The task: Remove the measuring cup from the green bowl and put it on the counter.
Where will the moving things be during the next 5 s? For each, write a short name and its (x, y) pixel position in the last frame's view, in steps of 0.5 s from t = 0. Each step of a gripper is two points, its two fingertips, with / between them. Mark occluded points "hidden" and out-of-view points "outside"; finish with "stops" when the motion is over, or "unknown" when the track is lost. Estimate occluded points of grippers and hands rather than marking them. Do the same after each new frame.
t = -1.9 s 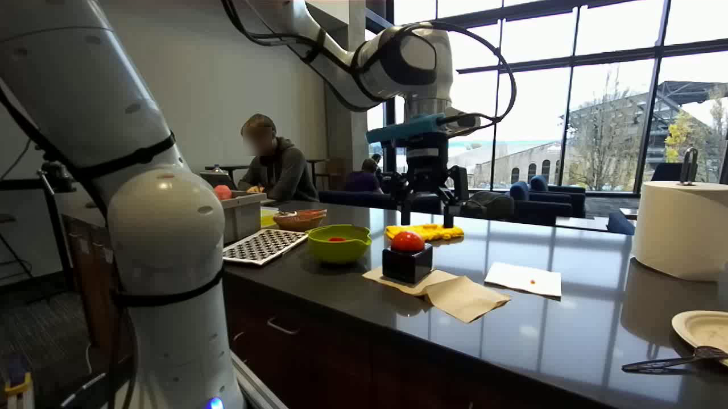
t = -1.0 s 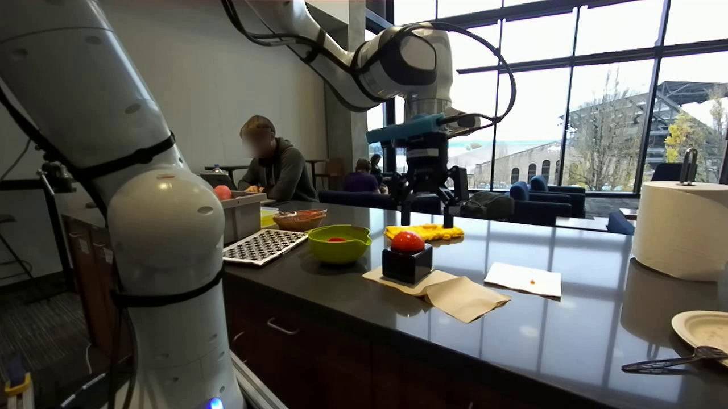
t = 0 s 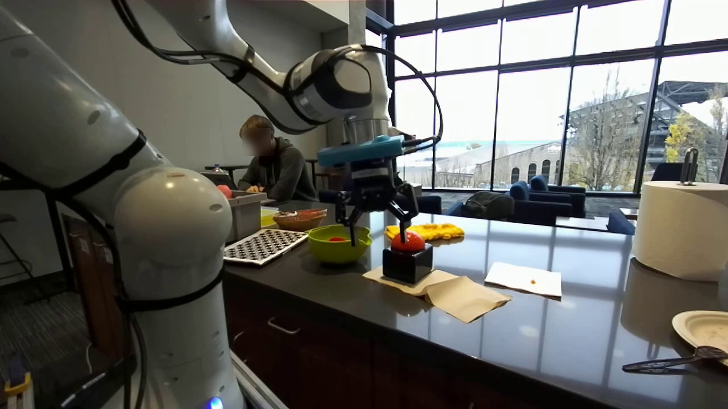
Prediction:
robot gripper: (354, 245)/(404, 242) (348, 229)/(395, 224) (341, 212)/(387, 207) (335, 209)/(377, 203) (312, 201)/(345, 195) (288, 205)/(315, 200) (283, 206)/(310, 201) (290, 205)/(313, 200) (302, 206)/(318, 203) (312, 209)/(323, 204) (324, 201)/(336, 197)

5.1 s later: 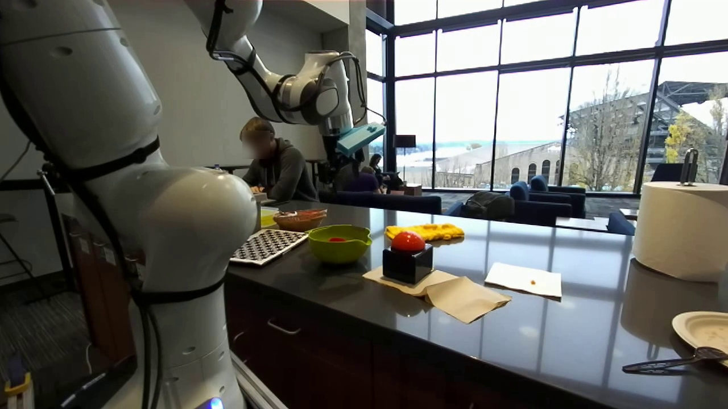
robot gripper: (328, 198)/(340, 194) (322, 191)/(340, 191) (321, 191)/(341, 191) (310, 200)/(333, 200) (290, 211)/(320, 208) (287, 212)/(318, 209) (286, 211)/(317, 208) (298, 210)/(328, 206) (312, 210)/(341, 206) (318, 215)/(347, 211) (321, 222)/(350, 217)

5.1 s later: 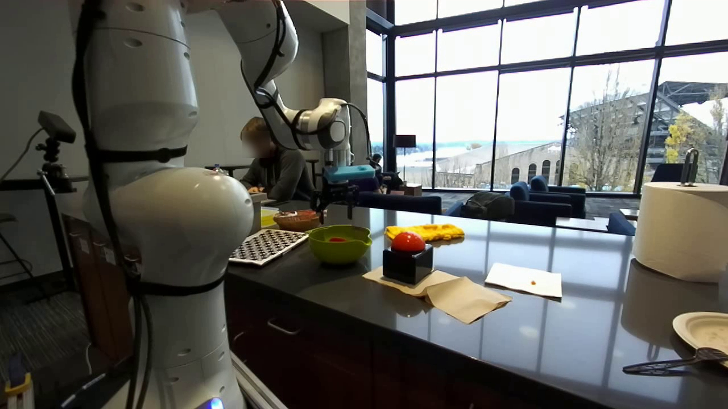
robot gripper: (322, 224)/(350, 219) (324, 228)/(352, 223) (325, 233)/(353, 227) (326, 236)/(354, 231) (327, 237)/(354, 231) (328, 239)/(356, 234) (331, 242)/(358, 238) (337, 243)/(352, 240) (345, 243)/(350, 242) (348, 239)/(352, 238) (351, 234)/(355, 233)

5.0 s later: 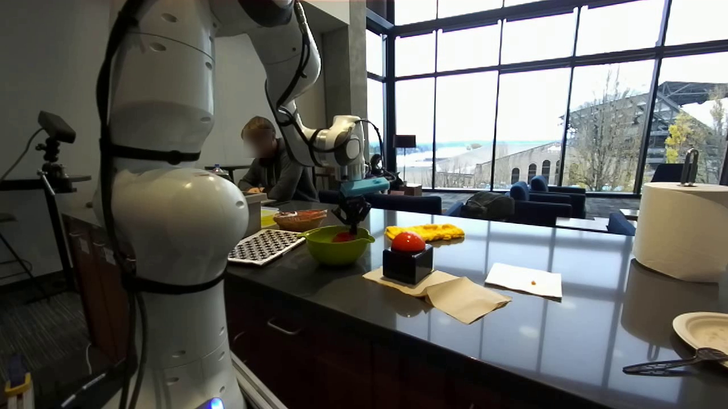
red measuring cup: (347, 239) (350, 226) (358, 212) (380, 209) (414, 208) (453, 208) (471, 216) (482, 237) (488, 259) (487, 272) (484, 282)
robot gripper: (351, 234)/(355, 233) (354, 222)/(359, 221) (362, 207)/(366, 206) (382, 203)/(387, 202) (416, 202)/(421, 201) (455, 203)/(461, 202) (474, 209)/(480, 208) (486, 231)/(492, 230) (494, 254)/(499, 252) (492, 266)/(500, 264) (489, 278)/(499, 275)

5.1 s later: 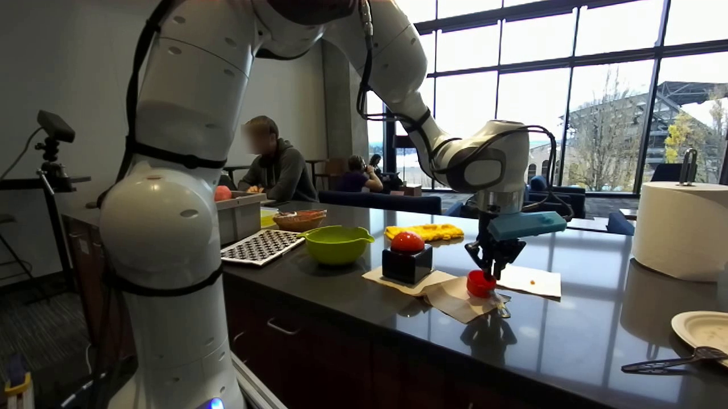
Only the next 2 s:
robot gripper: (488, 281)/(498, 278) (476, 265)/(504, 260) (474, 224)/(505, 218) (454, 190)/(483, 180) (436, 187)/(461, 175)

